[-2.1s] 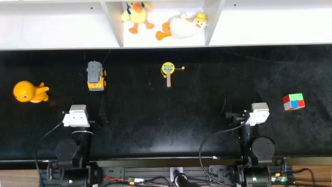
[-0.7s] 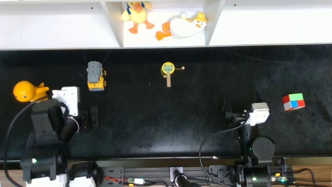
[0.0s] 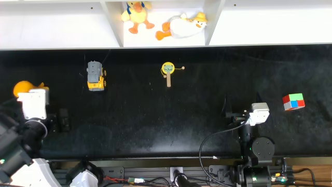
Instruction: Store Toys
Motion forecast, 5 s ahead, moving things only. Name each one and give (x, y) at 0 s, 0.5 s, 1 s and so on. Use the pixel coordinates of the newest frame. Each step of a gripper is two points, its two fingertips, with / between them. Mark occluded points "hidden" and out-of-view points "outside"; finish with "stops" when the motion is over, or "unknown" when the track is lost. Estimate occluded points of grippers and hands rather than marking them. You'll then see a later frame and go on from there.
yellow dinosaur toy: (30, 92) (30, 92) (30, 92) (30, 92) (30, 92) (31, 92) (27, 85) (22, 70) (23, 42) (25, 37) (26, 33)
left gripper: (34, 101)/(66, 100) (4, 97)/(35, 95) (5, 93)/(34, 90) (11, 87)/(37, 86) (14, 86)/(36, 85) (17, 86)/(34, 86) (15, 80)/(30, 79) (10, 64)/(25, 63) (11, 36)/(26, 35) (12, 30)/(27, 29) (12, 27)/(27, 25)

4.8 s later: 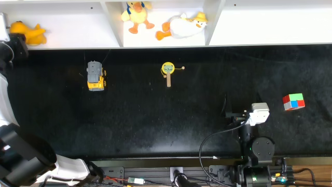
yellow dinosaur toy: (27, 34) (25, 33) (29, 32) (31, 30) (31, 28) stops
left gripper: (13, 27)/(29, 26) (11, 26)/(26, 24) (16, 26)/(31, 24) (17, 24)/(32, 21) (18, 22)/(33, 19) (18, 21)/(34, 18) (14, 22)/(38, 17) (14, 23)/(43, 17) (21, 31)/(53, 26) (39, 49)/(70, 46) (56, 68)/(88, 66)

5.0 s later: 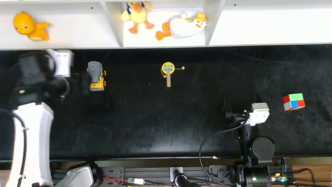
grey and yellow toy truck: (96, 76) (96, 76) (96, 76) (96, 76) (96, 75) (94, 79) (91, 78) (84, 49) (84, 42) (85, 35) (86, 30)
left gripper: (56, 68)/(88, 66) (69, 69)/(99, 69) (76, 69)/(105, 68) (81, 70)/(106, 70) (86, 70)/(103, 71) (86, 74)/(101, 76) (83, 73)/(98, 74) (76, 44)/(91, 44) (77, 37)/(91, 37) (77, 29)/(91, 29) (78, 24)/(92, 24)

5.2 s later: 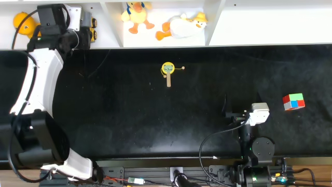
left gripper: (79, 23)/(93, 23) (80, 23)/(95, 23) (78, 25)/(98, 25) (76, 28)/(101, 28) (73, 36)/(103, 35) (72, 50)/(102, 50) (70, 65)/(102, 64) (67, 81)/(100, 80) (70, 97)/(102, 97) (71, 101)/(102, 100) (70, 96)/(101, 95)

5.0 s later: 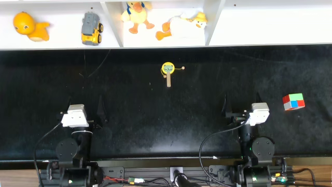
yellow rattle drum with wooden handle: (169, 72) (169, 72) (169, 72) (169, 72) (169, 72) (169, 72) (169, 72) (169, 72) (172, 71) (170, 74) (183, 83)
right gripper: (226, 94)/(258, 92) (228, 93)/(260, 92) (224, 95)/(256, 97) (203, 95)/(234, 100) (175, 85)/(205, 89) (154, 77)/(183, 79) (158, 76)/(186, 78) (161, 78)/(182, 80) (168, 79)/(175, 80) (167, 81)/(171, 82) (180, 89)/(184, 89)

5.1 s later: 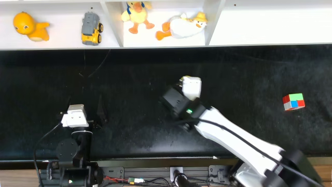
yellow rattle drum with wooden handle: (187, 86) (232, 82) (240, 54) (243, 29) (230, 16) (228, 19) stops
right gripper: (184, 90)/(188, 91) (228, 86)/(232, 87) (237, 59)/(241, 59) (242, 34)/(246, 34) (229, 23)/(235, 21) (224, 30)/(239, 28) (231, 53)/(254, 52) (237, 76)/(270, 76) (249, 80)/(282, 83) (278, 93)/(310, 98) (296, 104)/(326, 109)

